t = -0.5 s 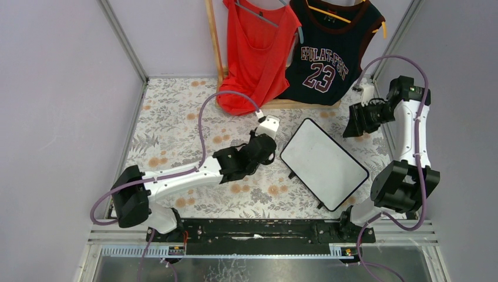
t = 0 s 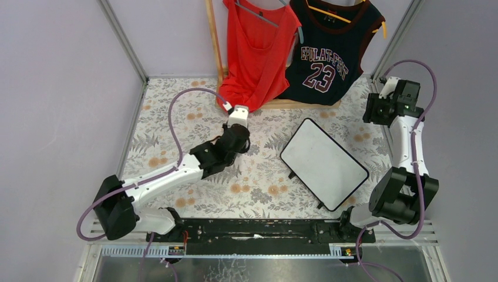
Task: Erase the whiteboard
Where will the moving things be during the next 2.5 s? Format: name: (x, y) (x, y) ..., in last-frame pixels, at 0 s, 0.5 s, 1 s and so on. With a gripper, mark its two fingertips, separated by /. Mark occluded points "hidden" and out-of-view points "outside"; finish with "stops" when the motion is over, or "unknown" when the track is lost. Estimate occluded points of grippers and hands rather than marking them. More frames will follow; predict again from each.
blue eraser: hidden (222, 143) (238, 161) (232, 152) (254, 171) (258, 171)
left gripper: (245, 152)/(235, 154) (228, 143)/(217, 145) (253, 162)/(232, 160) (250, 152)/(225, 151) (260, 168)/(240, 160) (258, 169)/(237, 161)

